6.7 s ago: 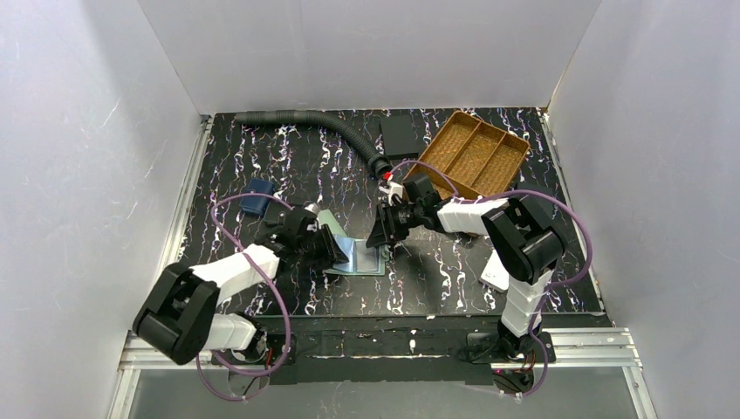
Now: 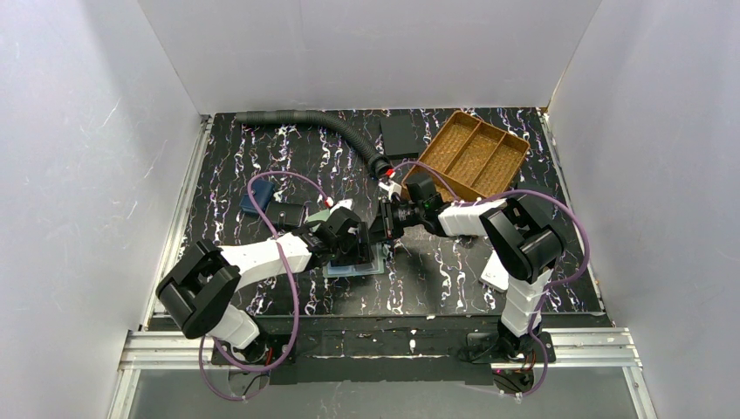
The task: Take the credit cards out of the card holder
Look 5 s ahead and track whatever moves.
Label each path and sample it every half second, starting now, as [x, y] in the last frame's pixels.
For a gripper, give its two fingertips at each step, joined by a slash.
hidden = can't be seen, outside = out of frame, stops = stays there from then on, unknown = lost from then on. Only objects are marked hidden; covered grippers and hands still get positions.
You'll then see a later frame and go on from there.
light green card holder: [354, 259] [353, 259] [357, 259] [363, 258] [368, 257] [374, 257] [380, 256] [380, 256] [380, 256] [383, 249] [386, 243]
left gripper: [372, 255]/[369, 263] [371, 256]/[368, 264] [372, 255]/[369, 263] [374, 255]/[370, 261] [376, 254]/[371, 260] [377, 253]/[372, 259] [379, 252]/[373, 257] [373, 249]/[369, 253] [372, 250]/[370, 252] [377, 244]/[375, 247] [381, 240]/[379, 243]
right gripper: [369, 241]/[373, 244] [369, 241]/[373, 244] [372, 242]/[377, 245] [376, 243]/[381, 247] [381, 245]/[385, 248] [385, 246]/[390, 250] [389, 248]/[394, 251] [392, 250]/[395, 252] [393, 249]/[396, 252] [394, 248]/[397, 252] [396, 241]/[400, 245]

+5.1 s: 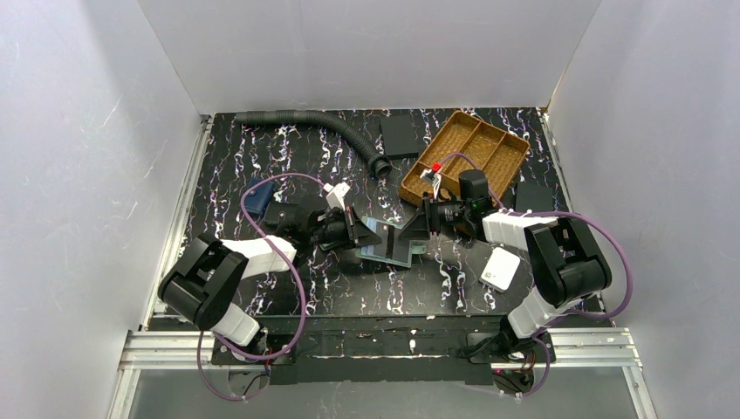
light green card holder: [386, 242] [390, 236] [391, 232] [393, 230] [395, 228] [395, 230] [393, 233] [379, 250] stops
black credit card: [397, 244] [401, 239] [403, 234] [405, 232] [405, 231] [405, 234] [403, 236] [399, 239] [403, 239] [408, 240] [417, 236]
left gripper: [382, 240]/[379, 243] [385, 234]/[384, 237] [387, 231]/[386, 234] [389, 229]/[388, 232] [390, 228]/[388, 231] [390, 229]/[388, 233] [385, 232]/[383, 235] [377, 241]/[376, 245] [368, 250]/[366, 252] [359, 245]/[355, 249] [355, 236]/[346, 246]
right gripper: [398, 237]/[401, 241] [398, 232]/[401, 236] [399, 229]/[402, 234] [400, 227]/[402, 232] [400, 226]/[402, 231] [400, 230]/[402, 234] [402, 233]/[404, 236] [405, 237]/[408, 240] [410, 235]/[413, 239] [414, 238]/[416, 241] [423, 233]/[426, 237]

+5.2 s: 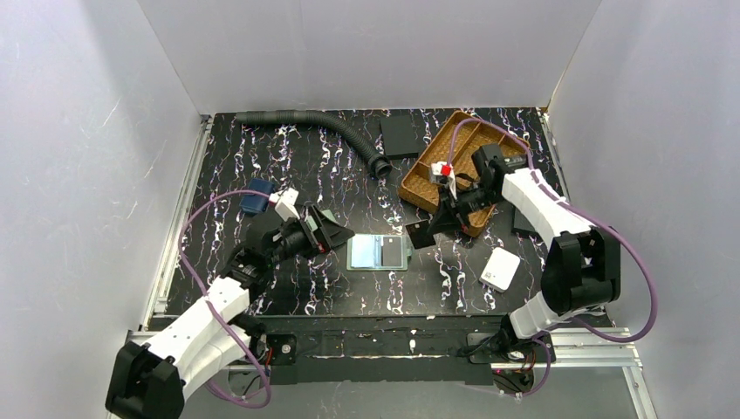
black credit card: [421, 234] [442, 220] hidden hidden [471, 184] [504, 166] [497, 173] [490, 177] stops
left gripper: [355, 233]/[342, 245] [373, 217]/[364, 236] [401, 217]/[389, 239] [404, 225]/[393, 241] [393, 236]/[385, 242] [379, 243]/[375, 247] [375, 245]/[371, 249] [373, 245]/[370, 250] [372, 245]/[368, 250] [373, 248]/[370, 252] [378, 252]/[375, 255]
right gripper: [428, 230]/[430, 234] [445, 217]/[448, 220] [457, 214]/[461, 218] [461, 206]/[464, 209] [474, 178]/[478, 182] [508, 161]/[511, 165] [502, 168]/[504, 172] [495, 171]/[498, 174] [499, 168]/[503, 173] [496, 169]/[504, 176] [460, 208]/[470, 214]

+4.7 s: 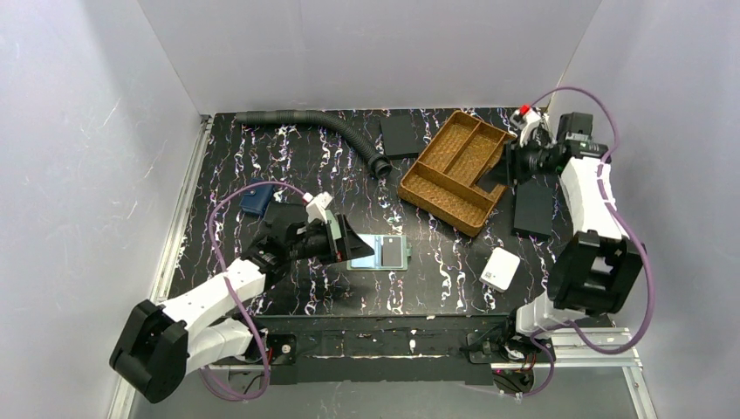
right gripper: [488, 176]/[498, 183] [433, 240]/[441, 245] [404, 256]/[411, 260] [398, 254]/[404, 256] stops

